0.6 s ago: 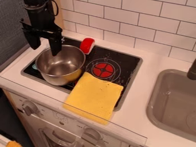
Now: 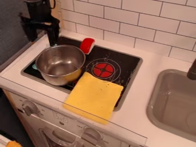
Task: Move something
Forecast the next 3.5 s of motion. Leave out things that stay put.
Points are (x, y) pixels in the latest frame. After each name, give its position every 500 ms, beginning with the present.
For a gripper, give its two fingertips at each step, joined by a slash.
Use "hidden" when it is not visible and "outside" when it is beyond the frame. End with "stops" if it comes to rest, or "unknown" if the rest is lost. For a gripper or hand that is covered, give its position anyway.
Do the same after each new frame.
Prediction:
teal dish brush: (44, 56) (44, 56) (44, 56) (44, 53) (39, 36) (78, 31) (98, 46) (117, 62)
black robot gripper: (32, 41)/(52, 46) (36, 47)/(56, 52) (41, 53)/(60, 58) (41, 51)/(58, 55) (36, 32)/(53, 37) (76, 25)/(93, 31) (94, 41)/(111, 47) (112, 57)/(130, 63)

